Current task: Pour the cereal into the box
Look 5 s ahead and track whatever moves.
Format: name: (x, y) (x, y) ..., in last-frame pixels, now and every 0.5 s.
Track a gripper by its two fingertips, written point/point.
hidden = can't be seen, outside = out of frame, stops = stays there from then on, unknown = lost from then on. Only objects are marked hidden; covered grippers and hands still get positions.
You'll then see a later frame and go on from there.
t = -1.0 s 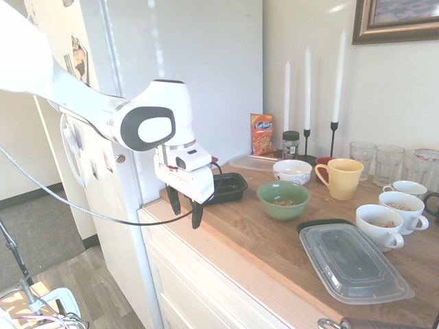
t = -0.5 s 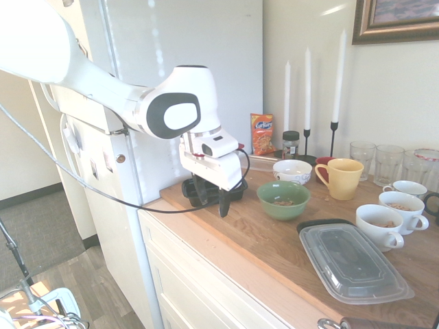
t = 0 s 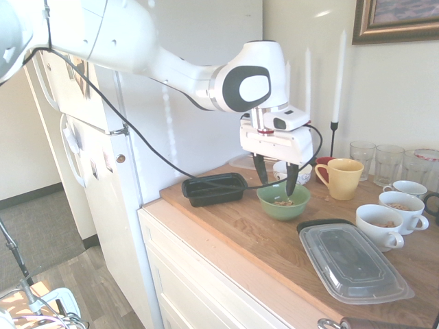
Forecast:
green bowl: (283, 200) (283, 200) (284, 200) (286, 200) (288, 199) (288, 197) (280, 188) (260, 171) (241, 161) (226, 153) (227, 154)
cereal pieces: (283, 204) (283, 204) (284, 204) (286, 204) (287, 204) hidden hidden hidden hidden hidden (214, 181)
gripper: (291, 193)/(268, 184) (326, 201)/(302, 192) (324, 214)/(301, 204) (324, 215)/(301, 205) (314, 216)/(304, 211) (312, 208)/(309, 207) (305, 195)/(304, 195) (274, 169)/(273, 169) (250, 159)/(249, 159) (241, 140)/(240, 141) (238, 138)/(237, 139)

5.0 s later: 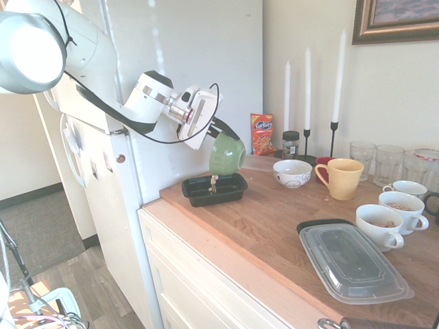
green bowl: (227, 154) (228, 156) (231, 158) (233, 159) (236, 162) (241, 174) (258, 182) (267, 200) (271, 203) stops
cereal pieces: (214, 181) (213, 191) stops
gripper: (238, 138)/(237, 139) (237, 138)/(237, 140) (238, 137)/(238, 139) (238, 137)/(237, 138) (248, 147)/(247, 148) (263, 170)/(262, 170) (278, 194)/(276, 193) (286, 215)/(284, 214) (288, 220)/(287, 218) (287, 220)/(285, 218) (297, 219)/(287, 212)

